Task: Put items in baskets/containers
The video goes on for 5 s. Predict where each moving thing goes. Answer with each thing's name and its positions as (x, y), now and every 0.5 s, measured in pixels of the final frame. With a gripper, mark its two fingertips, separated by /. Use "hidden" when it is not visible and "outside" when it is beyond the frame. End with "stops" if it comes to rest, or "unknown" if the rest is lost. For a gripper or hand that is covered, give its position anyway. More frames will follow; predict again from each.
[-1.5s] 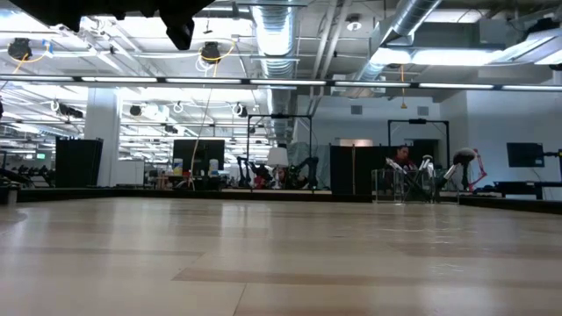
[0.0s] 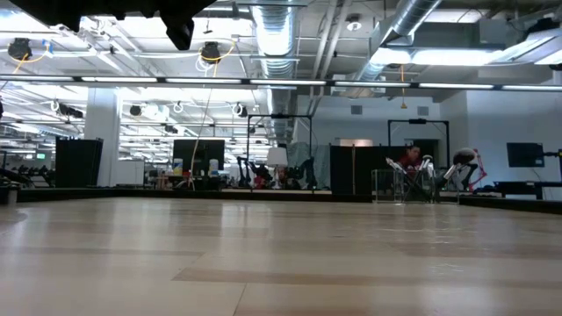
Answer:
black-handled makeup brush: hidden hidden hidden (372, 81) (355, 77) (339, 74) (329, 66) (329, 51) hidden hidden hidden
robot's left gripper: outside outside (254, 39)/(247, 17) (298, 81)/(290, 50) (322, 88)/(312, 50) (325, 92)/(317, 57) (320, 85)/(319, 79) (322, 92)/(321, 86) (336, 9)/(333, 3) outside outside
robot's right gripper: outside outside (516, 117)/(509, 113) (406, 88)/(401, 84) (373, 76)/(368, 71) (346, 77)/(342, 73) (347, 68)/(341, 61) outside outside outside outside

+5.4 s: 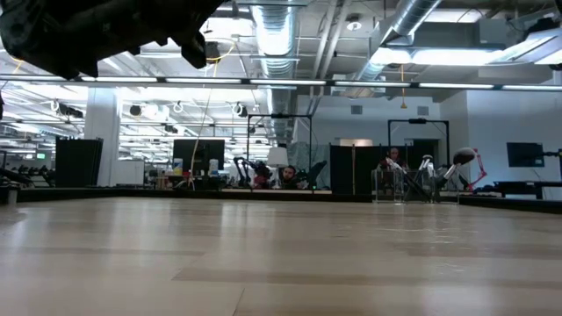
black-handled makeup brush: hidden (224, 2) (246, 6) (260, 5) (259, 3) (260, 3) (261, 4) (262, 4) (265, 5) stops
robot's left gripper: outside (233, 6)/(230, 1) (245, 27)/(244, 23) (273, 30)/(271, 25) (271, 22)/(269, 17) (271, 24)/(270, 20) (271, 25)/(270, 21) (272, 26)/(270, 22) (272, 30)/(270, 26) (272, 35)/(270, 31) (272, 35)/(271, 31)
robot's right gripper: outside (276, 47)/(274, 53) outside/(287, 0) outside/(286, 7) outside outside outside outside stops

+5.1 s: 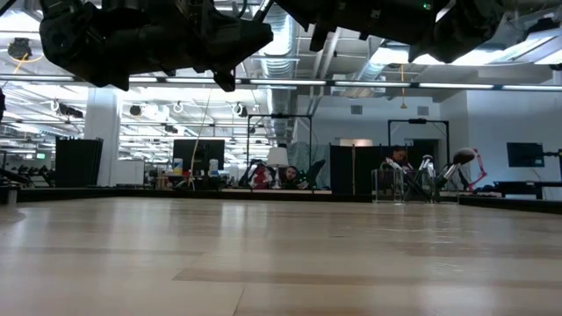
black-handled makeup brush: (267, 5) (326, 149) (301, 206) (300, 207) (302, 207) (304, 206) (327, 208) (326, 208) (326, 208) (329, 203) (337, 183)
robot's left gripper: (272, 35)/(271, 32) (275, 44)/(273, 36) (274, 39)/(272, 31) outside outside stops
robot's right gripper: outside outside (300, 101)/(302, 103) (287, 170)/(291, 171) (274, 197)/(278, 197) (274, 206)/(279, 205) (292, 202)/(297, 201) (298, 199)/(306, 196) (300, 211)/(309, 209) (314, 216)/(315, 215) (305, 186)/(306, 186)

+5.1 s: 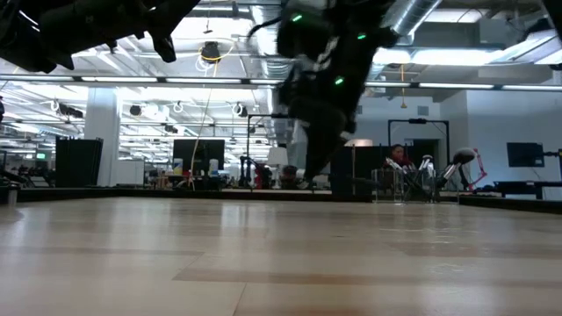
black-handled makeup brush: (339, 179) (377, 147) (424, 136) (436, 141) (433, 151) (433, 158) (434, 154) (434, 159) (434, 165) (434, 169) (436, 174)
robot's right gripper: (308, 179)/(309, 179) (364, 125)/(366, 126) (416, 116)/(419, 116) (430, 124)/(433, 124) (426, 133)/(430, 133) (425, 141)/(429, 141) (432, 129)/(435, 129) (425, 142)/(429, 141) (424, 145)/(429, 145) (423, 152)/(428, 152) (413, 157)/(427, 156)

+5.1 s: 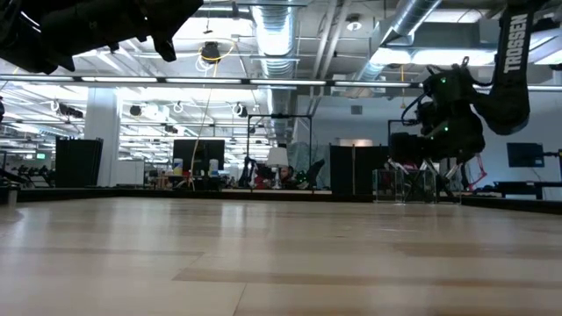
robot's left gripper: outside outside (205, 7)/outside (207, 13)/(204, 5) (209, 25)/(209, 25) (199, 43)/(199, 43) (166, 36)/(166, 36) (158, 47)/(158, 47) (149, 44)/(149, 44) (144, 48)/(144, 48) (151, 53)/(151, 53)
robot's right gripper: (411, 155)/(427, 154) (379, 104)/(393, 106) (353, 75)/(353, 80) (379, 70)/(379, 71) (394, 56)/(394, 56) (420, 73)/(420, 73) (438, 79)/(438, 79) (445, 68)/(445, 68) (440, 69)/(440, 69) (440, 66)/(440, 66) (439, 77)/(439, 77)

